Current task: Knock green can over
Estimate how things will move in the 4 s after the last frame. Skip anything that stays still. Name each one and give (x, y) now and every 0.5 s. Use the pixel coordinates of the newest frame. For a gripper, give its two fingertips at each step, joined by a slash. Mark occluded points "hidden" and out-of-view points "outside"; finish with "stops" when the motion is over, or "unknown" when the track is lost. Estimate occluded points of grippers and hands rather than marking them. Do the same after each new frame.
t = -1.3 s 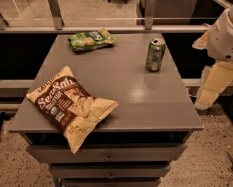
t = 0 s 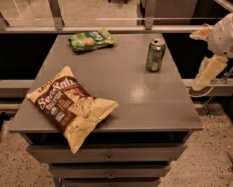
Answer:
green soda can: (155, 55) (155, 55) (155, 55) (155, 55) (154, 55) (132, 58) (119, 59) (117, 55) (115, 51)
robot gripper: (196, 88)/(190, 36) (181, 84)/(181, 37) (166, 80)/(171, 38) (154, 76)/(162, 38) (146, 72)/(154, 36) (127, 71)/(136, 36) (115, 72)/(123, 39) (125, 70)/(134, 39) (138, 68)/(143, 38)

